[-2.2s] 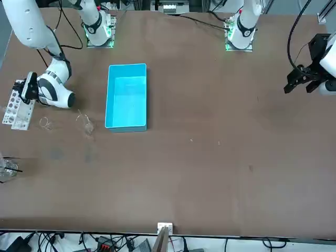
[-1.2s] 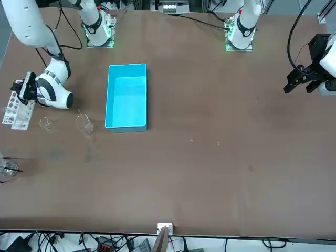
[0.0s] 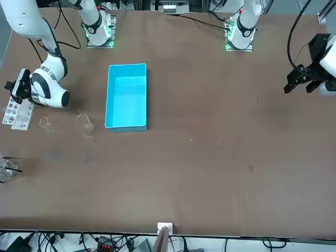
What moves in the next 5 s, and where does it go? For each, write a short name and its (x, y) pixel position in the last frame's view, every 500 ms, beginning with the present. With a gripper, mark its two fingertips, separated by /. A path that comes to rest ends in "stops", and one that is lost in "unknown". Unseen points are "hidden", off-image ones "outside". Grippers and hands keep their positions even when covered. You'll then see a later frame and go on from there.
left gripper: (8, 88)/(6, 85) (7, 87)/(4, 84) (4, 84)/(2, 81) (2, 82)/(1, 78) (7, 94)/(3, 90) (11, 102)/(7, 98) (15, 109)/(11, 106) (19, 115)/(15, 112) (23, 116)/(19, 113) (26, 117)/(23, 113) (29, 117)/(26, 114)

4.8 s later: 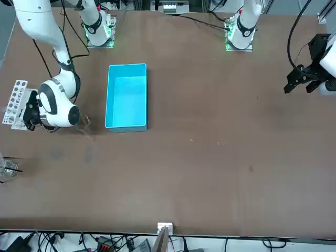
left gripper: (28, 117)/(25, 114) (30, 117)/(27, 114) (32, 118)/(29, 115) (33, 119)/(30, 115) (33, 117)/(28, 121) (33, 114)/(24, 124) (15, 115)/(5, 121) (18, 119)/(5, 124) (18, 112)/(4, 120) (17, 119)/(1, 110) (26, 106)/(2, 100)

